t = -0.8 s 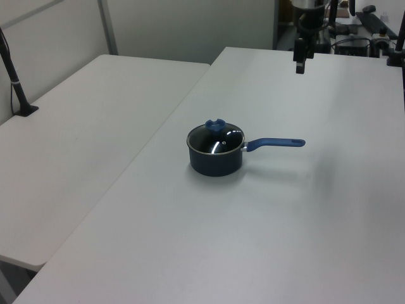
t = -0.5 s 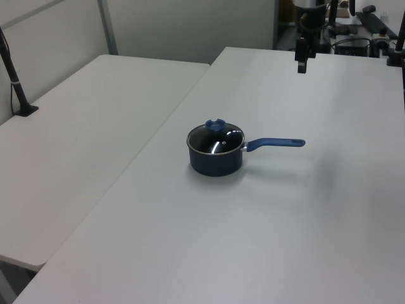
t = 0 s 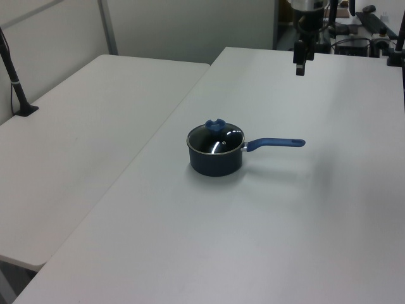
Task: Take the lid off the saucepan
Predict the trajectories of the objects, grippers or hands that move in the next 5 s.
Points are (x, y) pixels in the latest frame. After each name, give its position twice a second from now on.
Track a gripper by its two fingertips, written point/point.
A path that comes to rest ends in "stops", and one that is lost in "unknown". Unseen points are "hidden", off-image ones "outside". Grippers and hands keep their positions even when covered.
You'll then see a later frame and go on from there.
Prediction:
glass lid with blue knob: (215, 137) (215, 137) (215, 137) (215, 137) (215, 137) (215, 136) (214, 132) (241, 110) (264, 121) (281, 133) (282, 133)
gripper: (309, 60)/(300, 75) (273, 75)/(266, 88) (234, 103)/(229, 117) (220, 116)/(219, 131) (214, 121)/(213, 135) (211, 123)/(210, 134) (210, 118)/(209, 128) (232, 96)/(232, 105) (271, 108)/(272, 117) (280, 120)/(280, 131) (293, 68)/(291, 82)

